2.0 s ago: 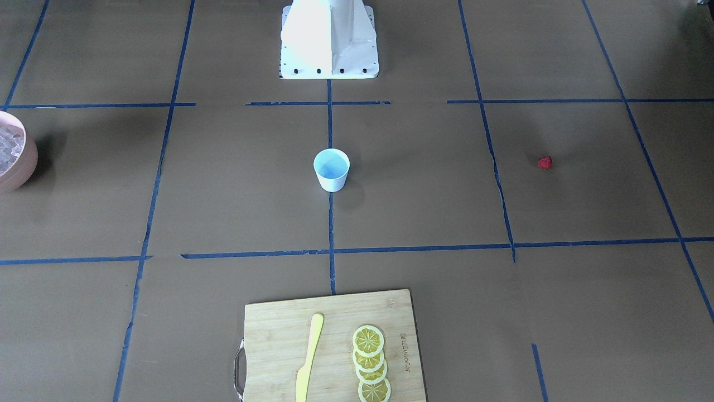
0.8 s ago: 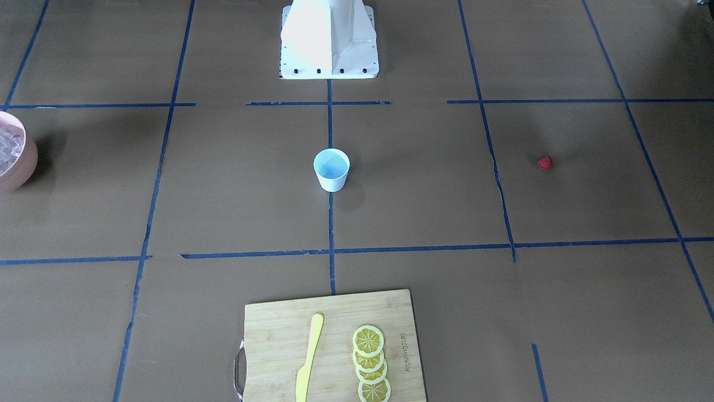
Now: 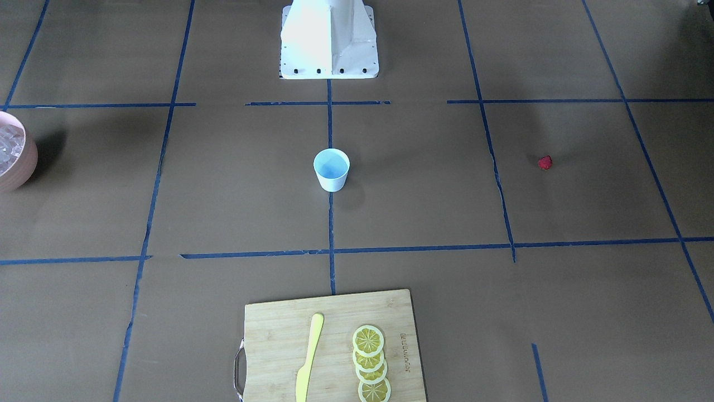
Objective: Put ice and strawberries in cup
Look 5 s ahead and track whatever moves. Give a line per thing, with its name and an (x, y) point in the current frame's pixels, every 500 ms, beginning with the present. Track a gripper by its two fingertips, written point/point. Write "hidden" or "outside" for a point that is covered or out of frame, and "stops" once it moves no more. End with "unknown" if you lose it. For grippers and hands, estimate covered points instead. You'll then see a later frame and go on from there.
clear ice cube: hidden hidden hidden hidden hidden hidden hidden hidden (133, 137) (184, 139) (287, 142)
robot's left gripper: outside outside outside outside outside outside/(713, 132) outside/(713, 131) outside/(713, 131) outside outside outside/(713, 128)
robot's right gripper: outside outside outside (1, 147)/outside outside outside outside outside (83, 140)/(76, 136) (206, 141)/(198, 137) (303, 145)/(294, 141)

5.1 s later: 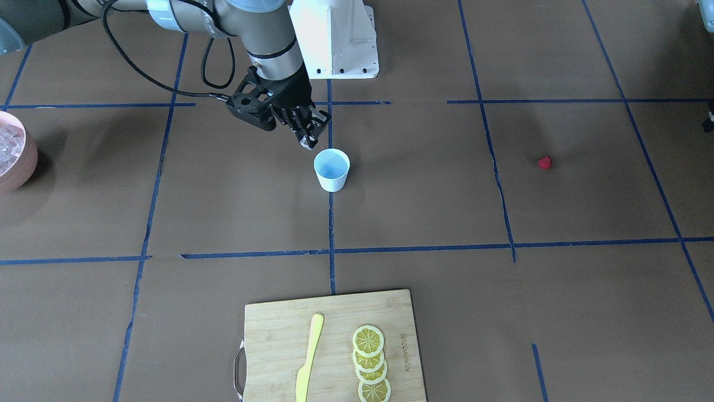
clear ice cube: (307, 143) (325, 160) (330, 172) (331, 179) stops
robot's left gripper: outside/(708, 128) outside/(692, 127) stops
robot's right gripper: (313, 147)/(304, 143) (331, 166)/(323, 162) (337, 169)/(319, 160) (316, 173)/(286, 158) (178, 179)/(148, 165) (33, 154)/outside outside outside outside outside outside

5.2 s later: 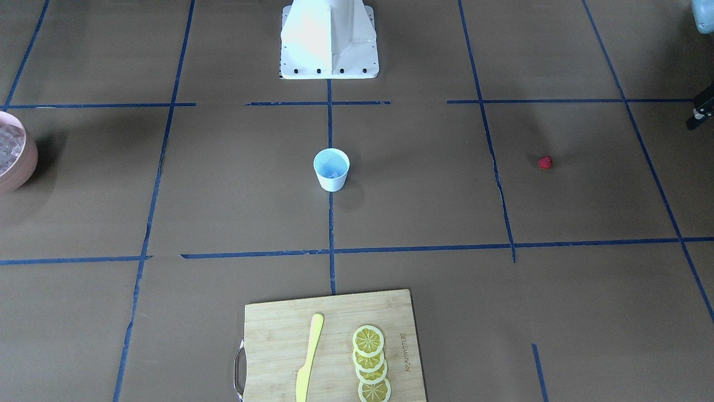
clear ice cube: hidden hidden hidden hidden hidden (206, 153) (261, 154) (317, 154) (328, 165) (334, 174) (334, 174)
robot's right gripper: outside outside outside outside (56, 153)/(46, 152) (234, 155)/(224, 153) (318, 156)/(309, 153) (329, 161)/(319, 158) (339, 165)/(317, 157) (290, 178)/(263, 167) (141, 171)/(108, 162)

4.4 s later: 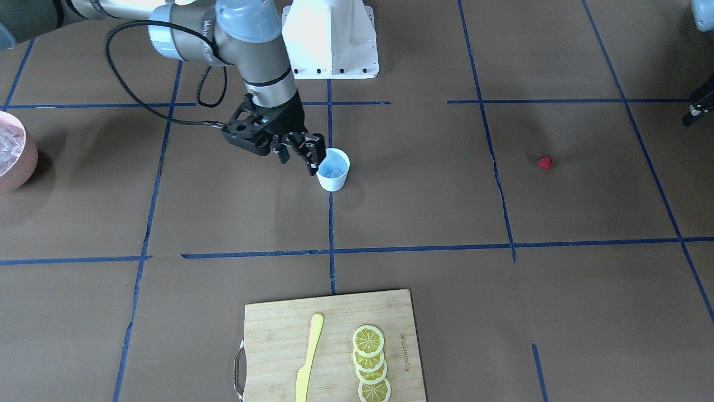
clear ice cube: hidden hidden hidden hidden hidden hidden hidden (23, 150) (100, 153) (219, 159) (328, 164)
robot's right gripper: (312, 175)/(285, 164) (179, 173)/(148, 162) (31, 159)/outside outside outside outside outside outside (138, 148)/(130, 147) (284, 152)/(275, 151) (337, 168)/(328, 166)

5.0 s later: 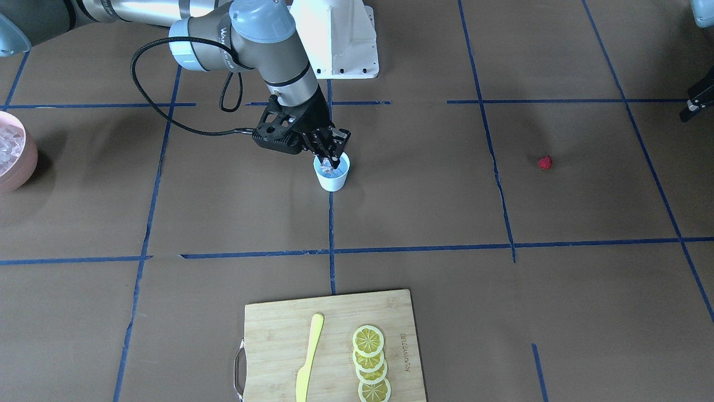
red strawberry: (544, 163) (544, 163) (544, 163) (544, 163) (544, 163) (544, 163) (544, 163) (501, 160) (445, 157) (388, 153) (360, 153)
robot's left gripper: outside/(683, 119) outside/(683, 116) outside/(682, 117) (663, 144)/(621, 142) (587, 164)/(549, 165) (569, 166)/(533, 167) (564, 165)/(532, 166) (546, 162)/(534, 162) (492, 153)/(481, 152) (393, 155)/(380, 154) (348, 156)/(335, 155)
robot's right gripper: (336, 168)/(328, 166) (340, 168)/(331, 166) (345, 166)/(323, 161) (282, 174)/(250, 165) (165, 172)/(129, 164) (151, 171)/(115, 164) (151, 171)/(115, 164) (148, 171)/(112, 164) (95, 171)/(59, 164) (53, 165)/(16, 161) (49, 164)/(12, 160)

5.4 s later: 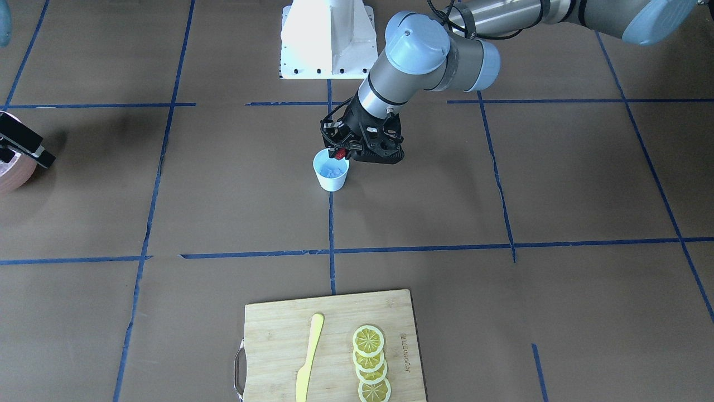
red strawberry: (339, 153) (334, 173) stops
robot's left gripper: (344, 157)/(331, 156) (353, 163)/(322, 159) (406, 169)/(372, 164) (588, 189)/(553, 177) outside/(707, 176) outside outside outside outside stops
robot's right gripper: (49, 163)/(13, 159) (49, 161)/(12, 157) (23, 160)/outside outside outside outside outside outside outside outside outside

